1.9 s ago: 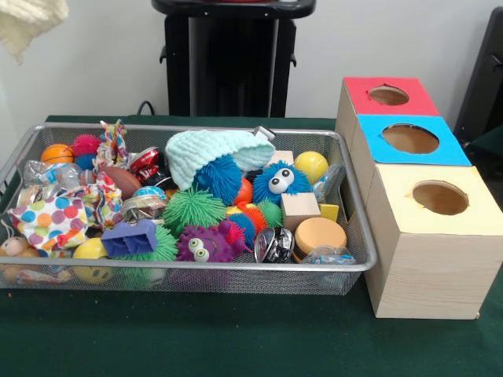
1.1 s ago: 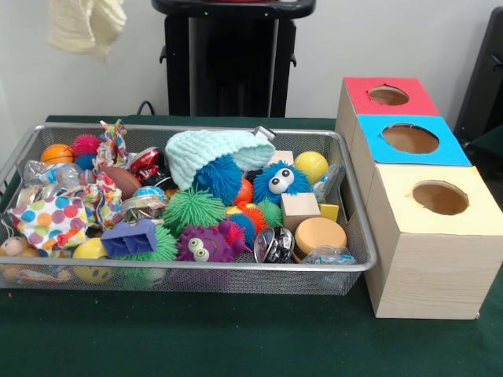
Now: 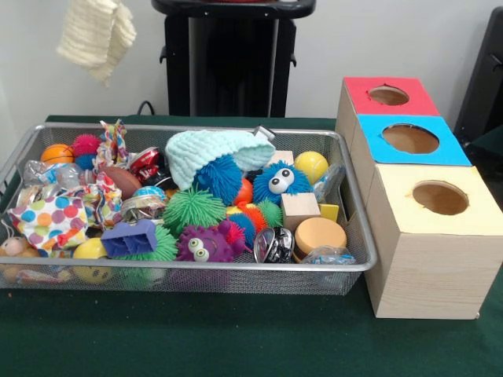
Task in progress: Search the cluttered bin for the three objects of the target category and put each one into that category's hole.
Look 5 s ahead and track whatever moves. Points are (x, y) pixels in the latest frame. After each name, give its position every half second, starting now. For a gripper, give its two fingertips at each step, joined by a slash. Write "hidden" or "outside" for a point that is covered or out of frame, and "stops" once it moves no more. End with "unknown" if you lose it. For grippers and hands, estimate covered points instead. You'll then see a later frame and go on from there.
cream quilted cloth: (96, 32) (76, 29) (88, 42) (79, 37) (103, 45) (124, 50) (136, 51) (139, 50) (137, 50) (136, 53) (136, 55)
gripper: outside outside (82, 7)/(80, 7) (74, 2)/(72, 1) (100, 11)/(97, 11) (115, 19)/(112, 19) (134, 23)/(132, 23) (136, 22)/(133, 21) (133, 22)/(131, 21) (132, 26)/(130, 26) (134, 29)/(132, 29)

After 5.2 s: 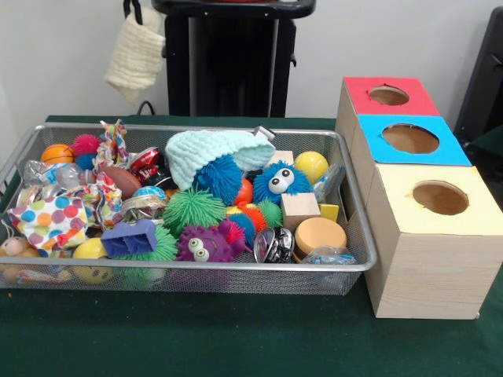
cream quilted cloth: (136, 54) (124, 51) (106, 47) (99, 46) (97, 45) (95, 44) (95, 42) (96, 41) (97, 41) (95, 40) (90, 37)
gripper: (132, 27)/(130, 27) (117, 24)/(115, 24) (101, 19)/(99, 19) (94, 17)/(92, 16) (93, 16)/(91, 16) (90, 14)/(88, 14) (90, 12)/(88, 11) (91, 11)/(89, 10) (92, 10)/(90, 9) (90, 10)/(88, 9) (83, 6)/(81, 5)

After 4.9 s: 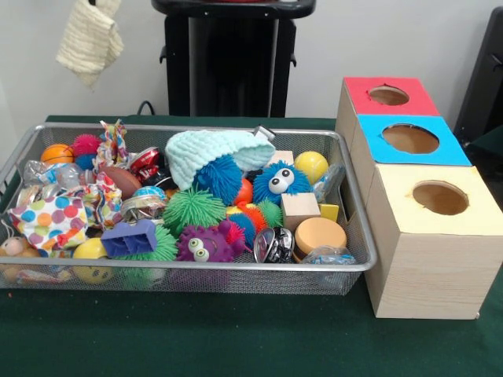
cream quilted cloth: (90, 38) (84, 33) (69, 25) (50, 14) (65, 8) (52, 5) (45, 5) (42, 4) (39, 4) (37, 4) (52, 9)
gripper: (84, 6)/(82, 5) (77, 3)/(76, 2) outside outside outside outside outside outside outside outside outside

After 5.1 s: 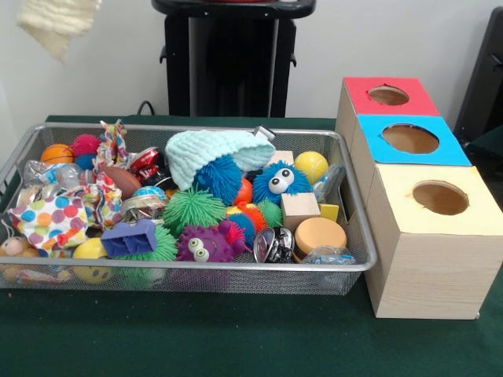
cream quilted cloth: (60, 12) (82, 30) (89, 56) (56, 65) (28, 62) (49, 54) (66, 40) (41, 30) (25, 31) stops
gripper: outside outside (62, 10)/(57, 10) (13, 11)/(8, 10) (12, 4)/(7, 2) outside outside outside outside outside outside

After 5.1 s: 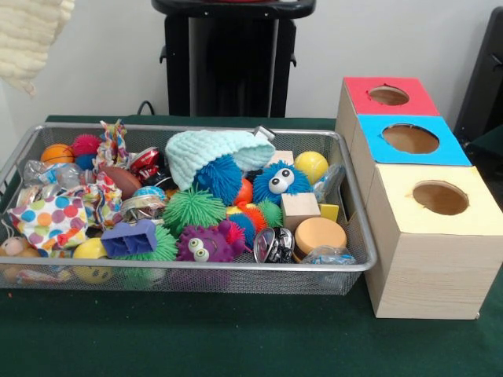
cream quilted cloth: (22, 30) (25, 30) (26, 29) (24, 31) (16, 42) (8, 58) (12, 63) (37, 73) (71, 91) (77, 110) (71, 101)
gripper: outside outside outside outside outside outside outside (7, 1)/outside (68, 36)/(63, 33) (62, 62)/(57, 60) (56, 48)/(52, 45)

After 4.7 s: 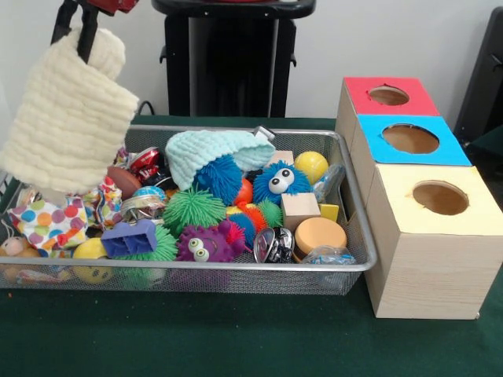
cream quilted cloth: (71, 116) (71, 91) (86, 73) (130, 80) (176, 87) (203, 95) (174, 105) (170, 110) (186, 106) (203, 100) (201, 95)
gripper: (58, 61)/(53, 58) (61, 35)/(57, 33) (82, 29)/(78, 27) (120, 41)/(116, 39) (186, 43)/(182, 42) (205, 55)/(201, 53) (167, 66)/(164, 65) (176, 76)/(173, 75) (200, 74)/(196, 73) (228, 70)/(225, 68) (210, 61)/(207, 60)

